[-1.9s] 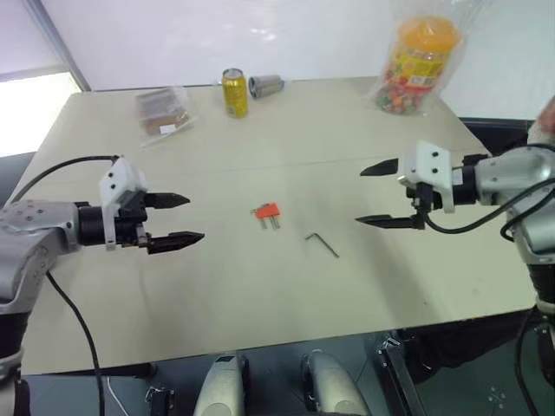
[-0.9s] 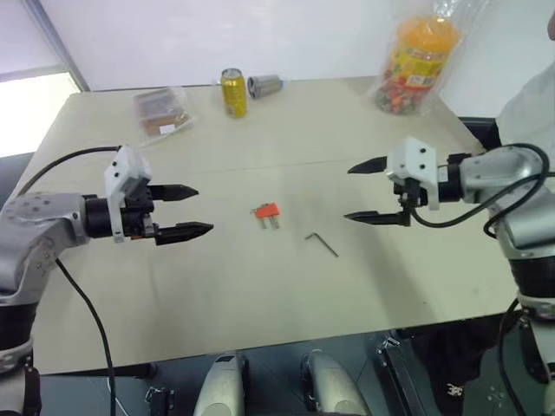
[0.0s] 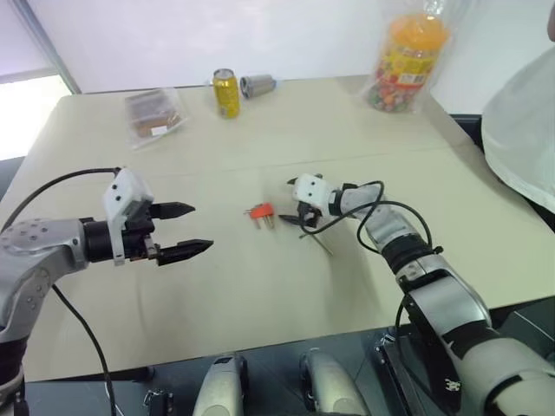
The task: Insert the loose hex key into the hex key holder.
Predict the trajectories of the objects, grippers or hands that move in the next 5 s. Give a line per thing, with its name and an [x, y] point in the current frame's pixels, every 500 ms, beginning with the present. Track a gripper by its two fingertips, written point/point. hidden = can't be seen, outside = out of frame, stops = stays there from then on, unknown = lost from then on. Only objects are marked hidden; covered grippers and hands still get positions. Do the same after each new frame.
orange hex key holder: [261, 212] [255, 213] [251, 214] [248, 215] [243, 216] [247, 181] [246, 157] [244, 163] stops
left gripper: [196, 209]/[214, 242] [193, 210]/[212, 244] [191, 211]/[211, 244] [189, 211]/[211, 244] [187, 209]/[210, 242] [207, 179]/[228, 212] [231, 149]/[248, 182] [237, 146]/[253, 178] [245, 157]/[252, 168] [246, 162]/[251, 168] [246, 166]/[250, 170]
right gripper: [286, 182]/[277, 216] [271, 188]/[263, 222] [266, 192]/[256, 224] [261, 195]/[251, 226] [253, 206]/[247, 223] [256, 170]/[256, 187] [255, 143]/[260, 163] [252, 149]/[256, 169] [252, 151]/[257, 170] [277, 172]/[277, 197] [308, 198]/[303, 232]

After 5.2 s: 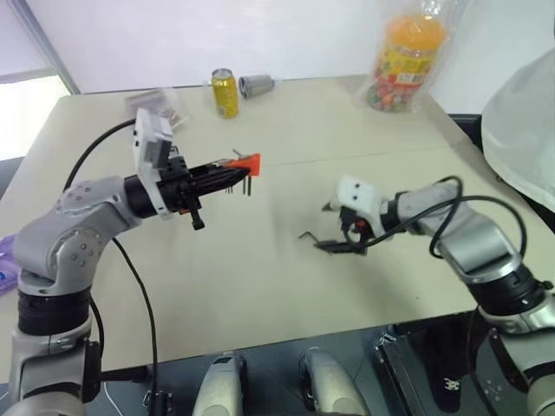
orange hex key holder: [242, 168] [238, 167] [236, 170] [245, 157] [258, 137] [259, 136] [260, 135] [262, 134] [261, 133] stops
L-shaped metal hex key: [316, 241] [316, 241] [316, 235] [336, 75] [278, 68] [267, 94] [276, 73] [273, 75] stops
left gripper: [245, 167]/[250, 172] [243, 168]/[247, 172] [240, 170]/[245, 173] [249, 157]/[254, 160] [262, 137]/[268, 140] [263, 135]/[269, 139] [264, 134]/[270, 138] [265, 133]/[271, 137] [265, 133]/[271, 136] stops
right gripper: [321, 209]/[313, 245] [322, 218]/[307, 247] [310, 227]/[307, 231] [340, 51]/[334, 55] [277, 38]/[271, 41] [264, 66]/[258, 68] [273, 44]/[267, 47] [270, 47]/[264, 49] stops

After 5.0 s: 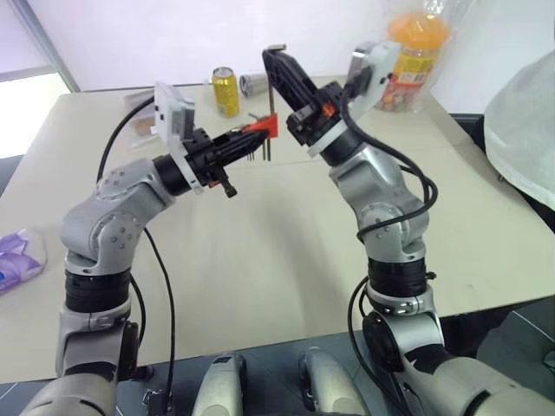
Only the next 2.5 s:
orange hex key holder: [261, 129] [260, 128] [262, 125] [283, 157] [307, 207] [302, 224]
L-shaped metal hex key: [272, 78] [273, 81] [274, 123] [292, 160] [314, 212] [306, 224]
left gripper: [264, 128]/[270, 132] [264, 127]/[270, 131] [265, 123]/[271, 126] [284, 156]/[291, 159] [296, 197]/[307, 201] [261, 194]/[284, 198]
right gripper: [269, 49]/[263, 52] [270, 53]/[264, 55] [306, 90]/[272, 109] [365, 133]/[331, 158] [394, 139]/[355, 164] [391, 145]/[352, 170]

